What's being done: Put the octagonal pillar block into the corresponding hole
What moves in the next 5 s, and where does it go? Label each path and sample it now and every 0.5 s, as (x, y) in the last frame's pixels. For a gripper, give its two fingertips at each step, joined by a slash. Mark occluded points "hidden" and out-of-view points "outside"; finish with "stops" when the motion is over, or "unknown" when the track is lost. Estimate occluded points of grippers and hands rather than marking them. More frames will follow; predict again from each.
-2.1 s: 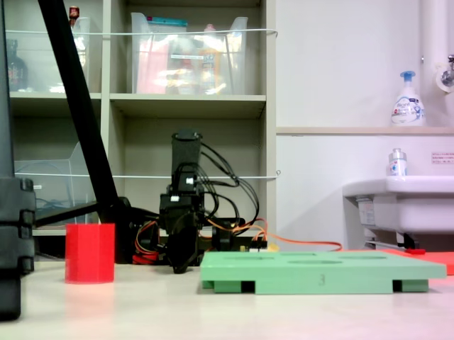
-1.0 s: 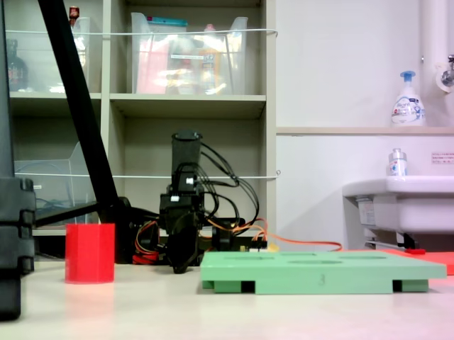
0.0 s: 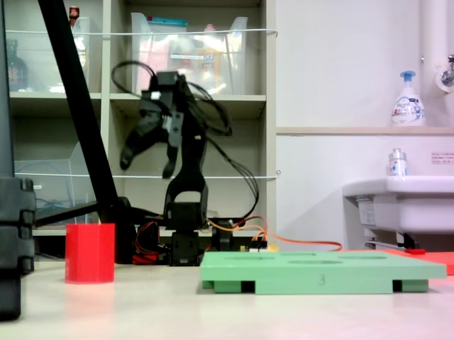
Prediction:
red octagonal block: (90, 254) (90, 254) (90, 254) (89, 254) (87, 251) (102, 239) (164, 206) (246, 209) (279, 220) (298, 220) (303, 220)
black robot gripper: (124, 168)/(166, 177) (78, 174)/(149, 208) (50, 200)/(129, 242) (37, 225)/(119, 263) (49, 236)/(116, 255) (76, 224)/(135, 236) (142, 193)/(199, 203) (221, 200)/(281, 203) (253, 214)/(314, 211) (271, 216)/(332, 209) (276, 216)/(336, 209)

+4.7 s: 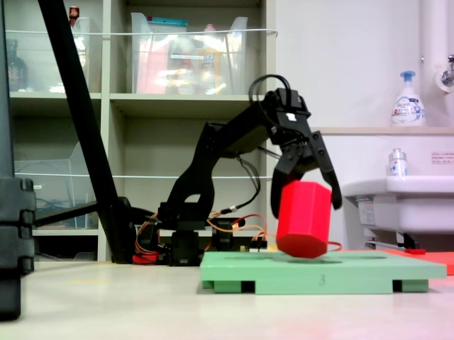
red octagonal block: (304, 220) (302, 221) (292, 228) (302, 231) (309, 231) (315, 248) (314, 253) stops
black robot gripper: (277, 217)/(337, 208) (276, 215)/(335, 210) (265, 219)/(324, 213) (271, 220)/(332, 212) (277, 220)/(340, 212) (284, 237)/(346, 234) (259, 226)/(345, 239) (221, 121)/(283, 155) (162, 55)/(196, 103) (130, 138)/(162, 178) (160, 221)/(175, 236)

